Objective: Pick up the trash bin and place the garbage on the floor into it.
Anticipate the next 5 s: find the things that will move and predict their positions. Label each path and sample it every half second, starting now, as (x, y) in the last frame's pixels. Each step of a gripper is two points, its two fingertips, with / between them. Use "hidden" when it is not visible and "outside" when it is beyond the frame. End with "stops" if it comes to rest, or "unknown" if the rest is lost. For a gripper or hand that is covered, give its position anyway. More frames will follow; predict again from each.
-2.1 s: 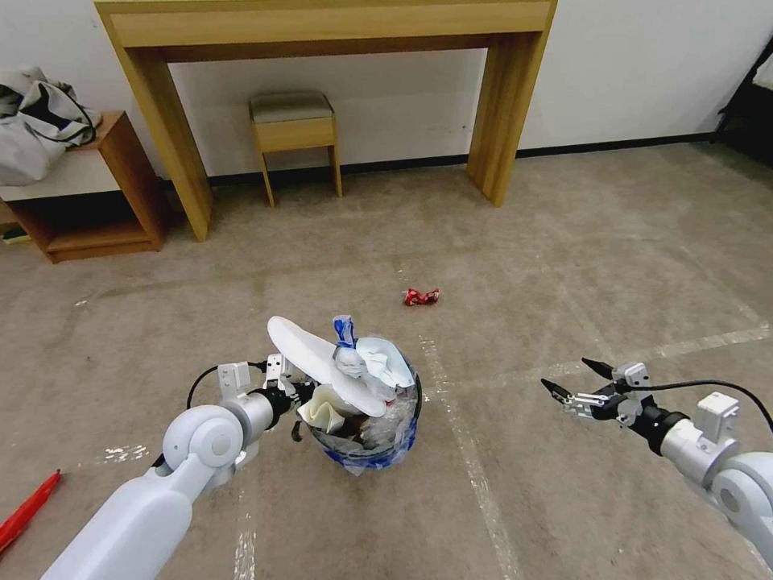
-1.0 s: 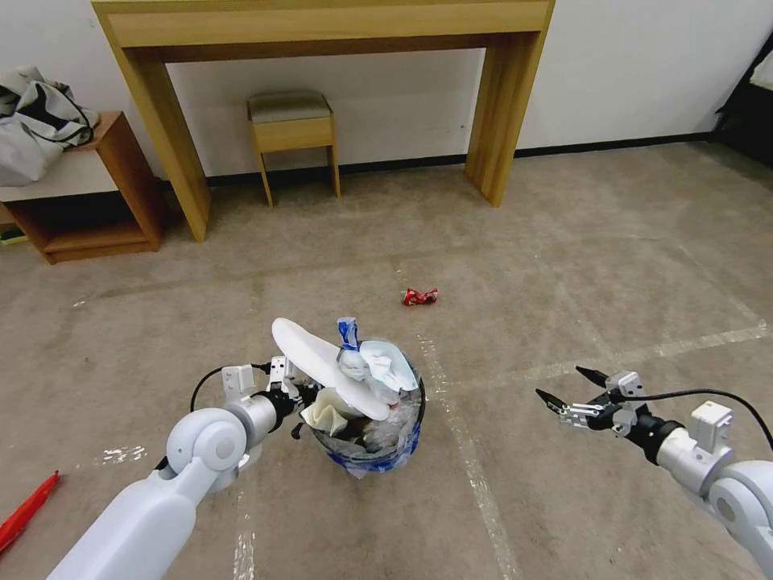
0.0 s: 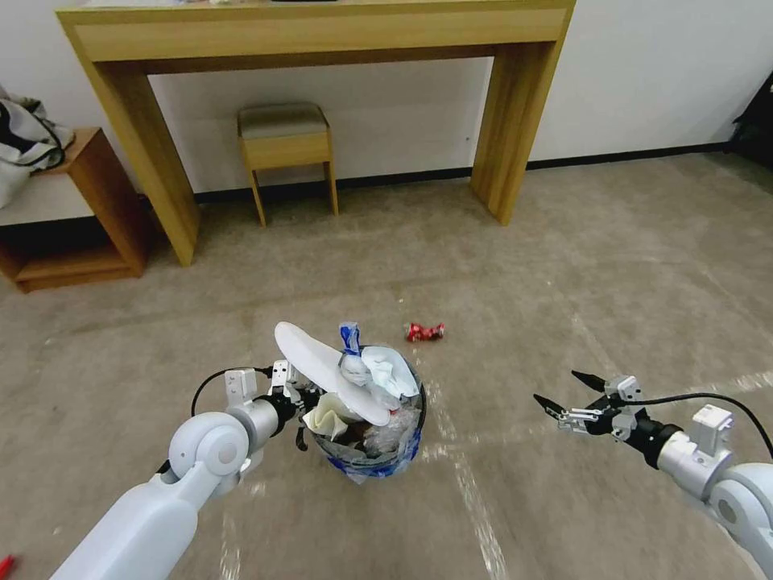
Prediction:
red trash bin with liner: (368, 414) (366, 418) (359, 418) (338, 408) (317, 396) (315, 391) (310, 390) (302, 389) (295, 388) (290, 391) (285, 395)
crushed red soda can: (424, 331) (431, 381) (437, 421) stops
robot's left gripper: (329, 382)/(329, 382) (328, 382)/(328, 382) (324, 388)/(325, 388) (298, 381)/(299, 381) (273, 368)/(274, 368) (278, 364)/(279, 364) (279, 363)/(279, 363) (266, 364)/(266, 364) (258, 365)/(258, 365) (250, 370)/(251, 370) (246, 374)/(247, 374)
robot's right gripper: (576, 374)/(538, 396) (579, 371)/(539, 393) (571, 374)/(532, 398) (551, 365)/(524, 400) (469, 381)/(455, 420) (475, 388)/(468, 428) (471, 399)/(468, 441) (443, 391)/(443, 432) (452, 397)/(457, 437) (448, 410)/(451, 449) (435, 413)/(438, 451)

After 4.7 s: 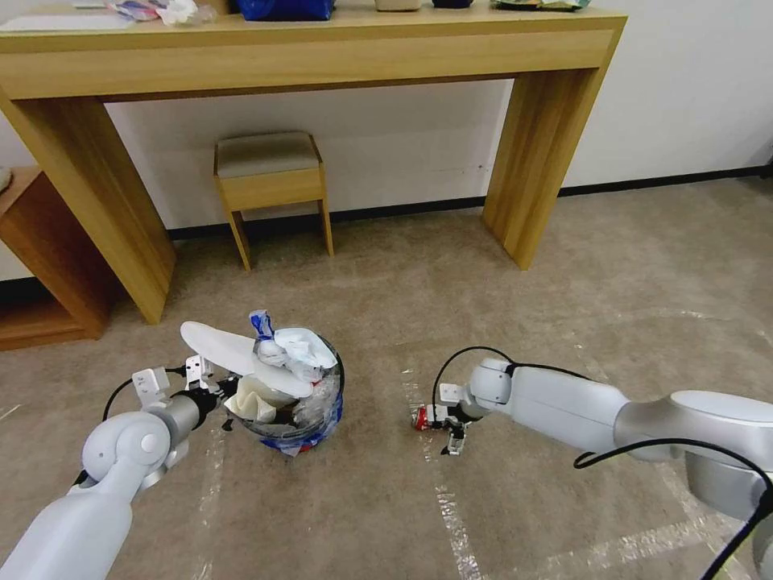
red trash bin with liner: (287, 393) (284, 396) (294, 395) (307, 390) (318, 392) (330, 394) (349, 399) (352, 409) (353, 413) (355, 409) (353, 402)
crushed red soda can: (436, 418) (436, 418) (452, 429) (464, 420) (480, 404) (496, 388) (521, 351) (494, 303) (418, 284) (341, 298) (304, 304)
robot's left gripper: (250, 372)/(250, 371) (245, 375)/(246, 375) (254, 373)/(254, 372) (271, 367)/(271, 367) (290, 367)/(291, 367) (297, 368)/(297, 368) (321, 373)/(321, 373) (318, 382)/(318, 381) (319, 384)/(319, 384) (322, 382)/(322, 382) (320, 375)/(321, 375)
robot's right gripper: (442, 413)/(445, 452) (434, 413)/(437, 450) (453, 421)/(454, 438) (465, 416)/(465, 416) (484, 397)/(484, 397) (502, 386)/(502, 387) (543, 355)/(543, 355) (506, 300)/(506, 300) (426, 280)/(426, 280) (352, 297)/(352, 297) (312, 297)/(312, 297)

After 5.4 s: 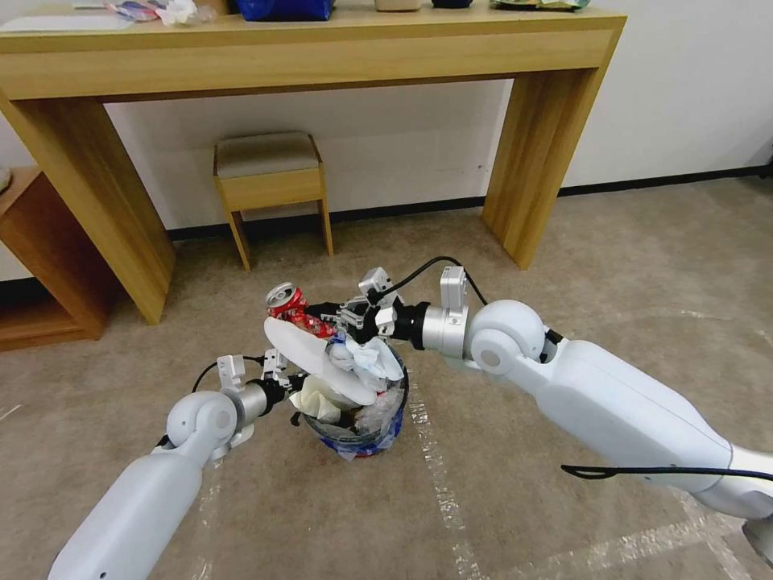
crushed red soda can: (300, 312) (300, 337) (327, 352) (337, 358) (353, 369) (354, 369) (354, 369) (351, 366) (350, 367) (345, 365) (339, 364)
robot's right gripper: (311, 306)/(311, 307) (313, 335)/(313, 336) (336, 350)/(336, 351) (345, 355)/(345, 355) (354, 364)/(354, 364) (361, 366)/(361, 366) (364, 360)/(356, 370) (371, 355)/(348, 384) (371, 350)/(346, 384) (371, 323)/(347, 362) (407, 284)/(383, 322)

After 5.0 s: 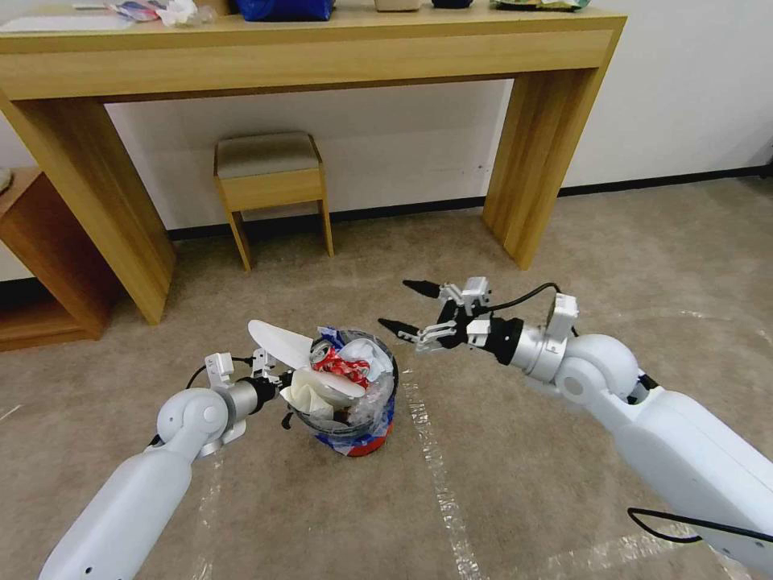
crushed red soda can: (339, 364) (332, 360) (324, 355) (327, 352) (340, 352) stops
robot's left gripper: (312, 370)/(313, 370) (299, 369)/(300, 369) (293, 370)/(294, 369) (278, 369)/(296, 362) (275, 367)/(305, 355) (274, 367)/(305, 357) (257, 362)/(292, 358) (221, 323)/(269, 332) (162, 324)/(237, 334) (169, 327)/(245, 340) (182, 339)/(257, 353)
robot's right gripper: (407, 284)/(383, 322) (435, 305)/(412, 341) (446, 307)/(422, 342) (456, 315)/(432, 349) (464, 325)/(440, 359) (469, 328)/(444, 363) (508, 321)/(478, 353) (583, 298)/(529, 322) (616, 346)/(545, 369) (621, 348)/(549, 372) (626, 343)/(553, 367)

